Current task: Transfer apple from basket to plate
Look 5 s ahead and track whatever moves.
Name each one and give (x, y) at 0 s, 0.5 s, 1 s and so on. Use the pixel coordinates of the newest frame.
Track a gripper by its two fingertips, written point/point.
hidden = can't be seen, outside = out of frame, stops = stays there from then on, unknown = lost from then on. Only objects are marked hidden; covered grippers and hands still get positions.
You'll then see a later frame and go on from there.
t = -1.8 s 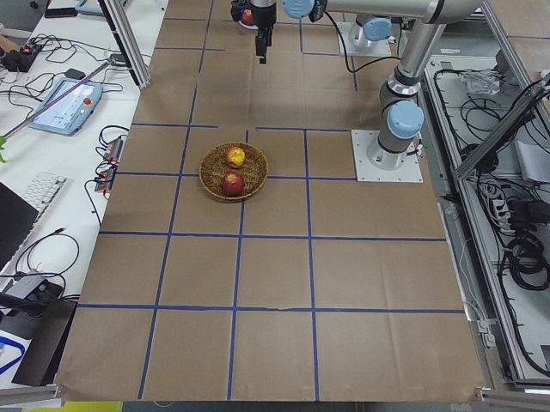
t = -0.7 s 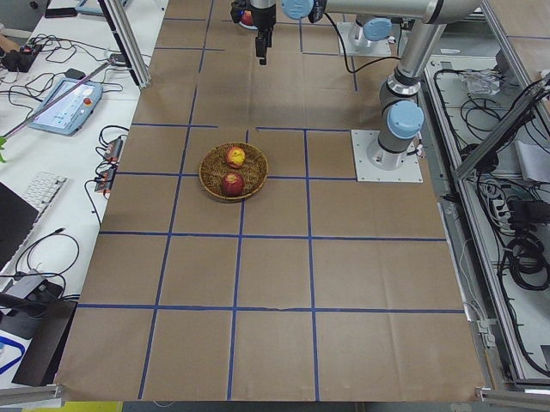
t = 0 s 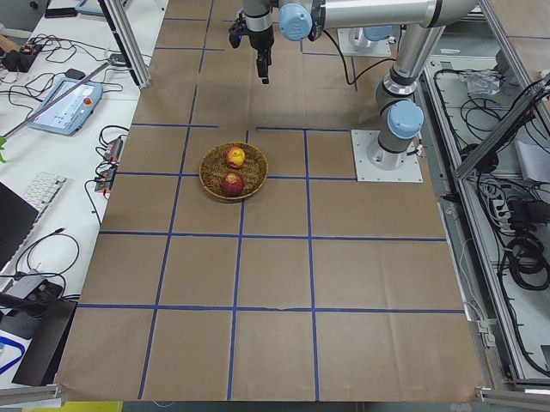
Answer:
red-yellow apple: (235, 157) (235, 157) (235, 157) (235, 157) (235, 157) (235, 157) (235, 156) (236, 133) (237, 107) (239, 93) (242, 86)
robot's left gripper: (266, 83)/(269, 66) (254, 111)/(261, 93) (245, 141)/(254, 123) (236, 152)/(247, 135) (231, 160)/(242, 143) (232, 164)/(242, 148) (233, 163)/(240, 152) (231, 150)/(236, 140) (233, 115)/(236, 105) (240, 90)/(242, 82) (242, 82)/(245, 74)

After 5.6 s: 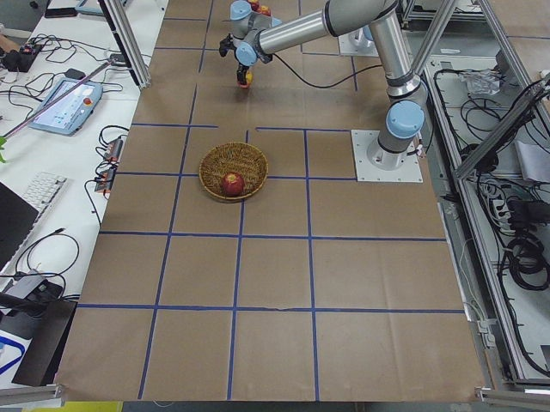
robot's left gripper: (244, 84)/(247, 76) (244, 86)/(247, 78) (241, 82)/(245, 69) (245, 62)/(250, 48) (270, 48)/(274, 33) (276, 52)/(282, 36) (274, 57)/(279, 41) (273, 57)/(279, 42) (273, 58)/(279, 42) (277, 62)/(282, 46) (277, 64)/(283, 47)
robot's right gripper: outside outside outside outside outside (253, 11)/outside (245, 39)/(248, 26) (242, 64)/(246, 51) (243, 79)/(246, 65) (244, 86)/(246, 73) (243, 86)/(245, 77)

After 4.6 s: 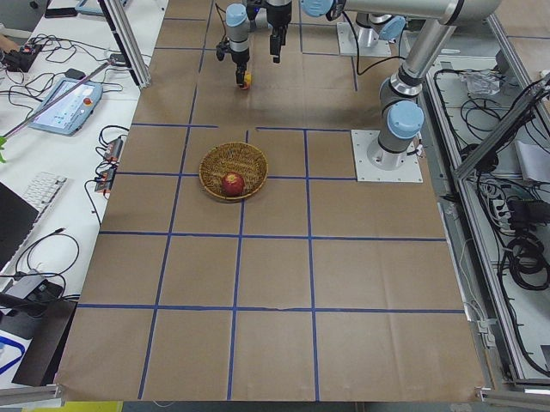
robot's right gripper: (243, 87)/(246, 74) (242, 84)/(244, 76) (237, 54)/(238, 46) (240, 13)/(240, 6) outside (255, 4)/outside (255, 6)/outside (256, 5)/outside outside outside outside

